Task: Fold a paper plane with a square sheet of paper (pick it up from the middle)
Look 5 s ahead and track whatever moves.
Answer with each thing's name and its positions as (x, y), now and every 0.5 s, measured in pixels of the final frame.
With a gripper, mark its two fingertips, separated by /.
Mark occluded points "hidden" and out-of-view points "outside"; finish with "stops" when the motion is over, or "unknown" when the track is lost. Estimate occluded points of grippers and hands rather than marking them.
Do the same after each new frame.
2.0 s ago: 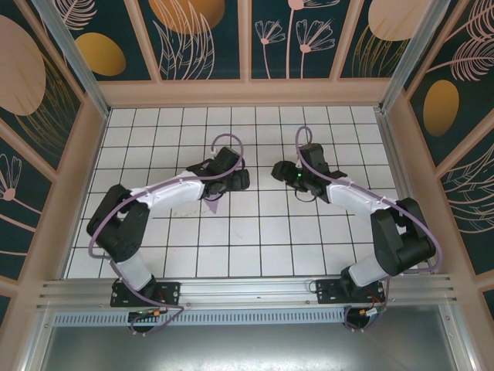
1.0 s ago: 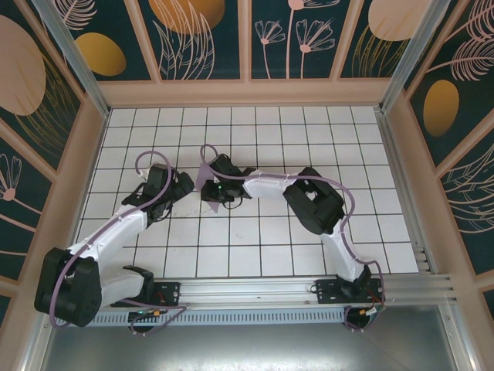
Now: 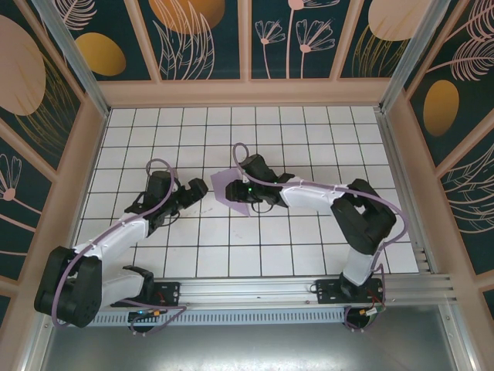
robot's left gripper: (185, 200)/(204, 187) (200, 208)/(215, 196) (213, 203)/(221, 195) (219, 199)/(226, 192) (226, 198)/(231, 193) (230, 196)/(230, 196) (231, 187)/(232, 186) (231, 188)/(232, 187) (229, 189)/(231, 186) (209, 178)/(218, 168) (216, 193)/(222, 187)
robot's right gripper: (228, 194)/(237, 194) (232, 198)/(240, 200) (240, 197)/(245, 200) (241, 198)/(246, 202) (241, 198)/(246, 202) (242, 199)/(251, 201) (237, 202)/(248, 195) (234, 201)/(246, 193) (240, 198)/(243, 196) (241, 197)/(241, 196) (236, 203)/(237, 203)

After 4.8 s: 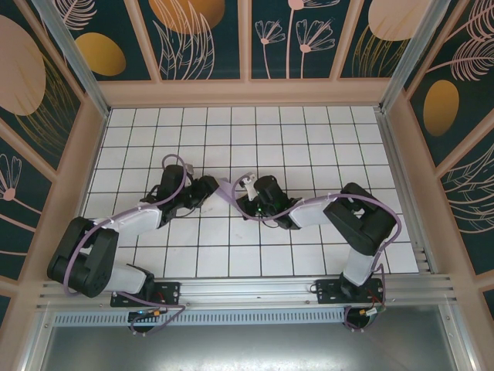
robot's left gripper: (211, 193)/(218, 185) (223, 194)/(227, 190) (227, 196)/(230, 192) (229, 197)/(231, 194) (229, 201)/(231, 198) (229, 202)/(231, 200) (229, 202)/(231, 200) (229, 202)/(231, 200) (229, 202)/(231, 200) (229, 202)/(231, 200) (228, 196)/(232, 192)
robot's right gripper: (237, 201)/(237, 201) (237, 207)/(237, 206) (237, 207)/(238, 207) (235, 204)/(235, 204) (234, 207)/(234, 207) (232, 206)/(235, 207) (234, 207)/(239, 207) (237, 208)/(239, 208) (238, 209)/(241, 209) (241, 211)/(242, 211) (241, 213)/(242, 213)

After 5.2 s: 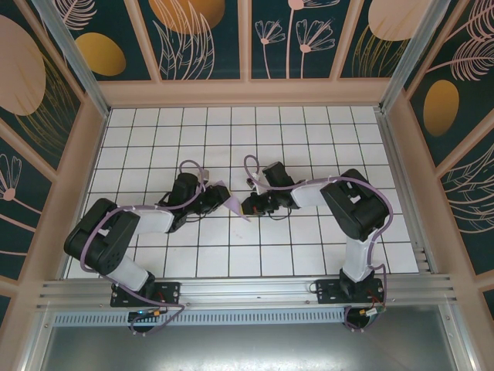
robot's left gripper: (227, 197)/(231, 194) (232, 205)/(235, 203) (231, 207)/(234, 205) stops
robot's right gripper: (241, 212)/(241, 212) (240, 214)/(240, 214) (239, 214)/(240, 214) (239, 214)/(241, 214) (239, 214)/(242, 214) (236, 213)/(237, 213) (239, 218)/(239, 218) (239, 218)/(239, 217) (236, 213)/(236, 213) (240, 218)/(241, 218) (247, 224)/(248, 224)

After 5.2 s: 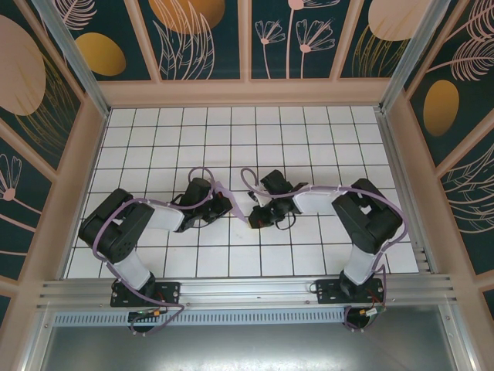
robot's left gripper: (230, 206)/(231, 206) (229, 206)/(229, 206) (227, 199)/(230, 197) (227, 200)/(229, 199) (218, 199)/(219, 198) (200, 191)/(201, 190) (211, 189)/(213, 188) (215, 192)/(216, 192) (201, 190)/(202, 190) (185, 187)/(188, 185) (189, 192)/(199, 185)
robot's right gripper: (251, 225)/(251, 225) (236, 211)/(237, 211) (237, 215)/(238, 215) (237, 215)/(238, 215) (238, 216)/(238, 216) (238, 216)/(238, 216) (238, 216)/(238, 216) (238, 216)/(238, 216) (238, 217)/(238, 216) (237, 215)/(238, 215) (240, 181)/(252, 182)

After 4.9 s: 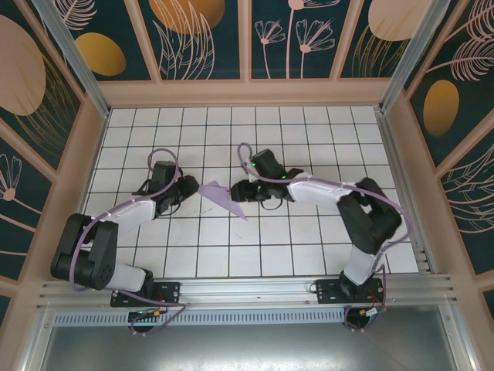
purple folded paper plane: (222, 197) (222, 197) (222, 197) (222, 196) (224, 193) (229, 190) (244, 189) (239, 203) stops
robot's left gripper: (187, 190)/(195, 184) (203, 192)/(223, 182) (212, 198)/(234, 192) (214, 205)/(225, 199) (215, 200)/(217, 199) (230, 177)/(230, 177) (239, 187)/(240, 187) (228, 206)/(228, 206) stops
robot's right gripper: (233, 196)/(243, 196) (272, 177)/(291, 182) (275, 179)/(297, 184) (276, 183)/(297, 187) (276, 184)/(296, 188) (284, 181)/(304, 187) (284, 177)/(303, 184) (258, 191)/(270, 192) (240, 204)/(248, 204) (237, 207)/(247, 206) (239, 210)/(246, 209)

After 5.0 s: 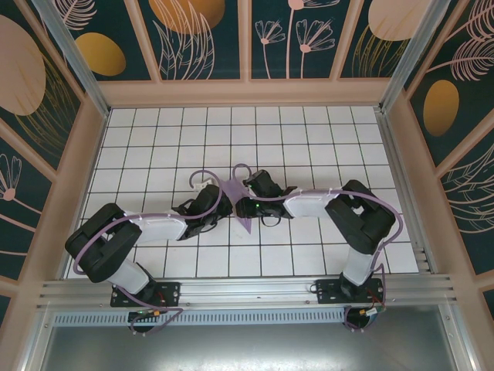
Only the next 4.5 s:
purple folded paper plane: (238, 202) (247, 196) (254, 191) (254, 191) (255, 166) (255, 156) stops
robot's left gripper: (228, 203)/(228, 203) (215, 202)/(229, 195) (201, 204)/(223, 192) (200, 205)/(222, 194) (198, 205)/(221, 193) (198, 205)/(221, 193) (192, 199)/(215, 188) (156, 167)/(182, 154) (120, 185)/(146, 171) (121, 183)/(149, 174)
robot's right gripper: (239, 210)/(246, 209) (251, 203)/(251, 203) (257, 198)/(261, 198) (258, 199)/(261, 199) (257, 171)/(258, 171) (259, 162)/(261, 162) (256, 160)/(262, 160) (267, 115)/(291, 120) (353, 148)/(378, 162) (350, 163)/(376, 173)

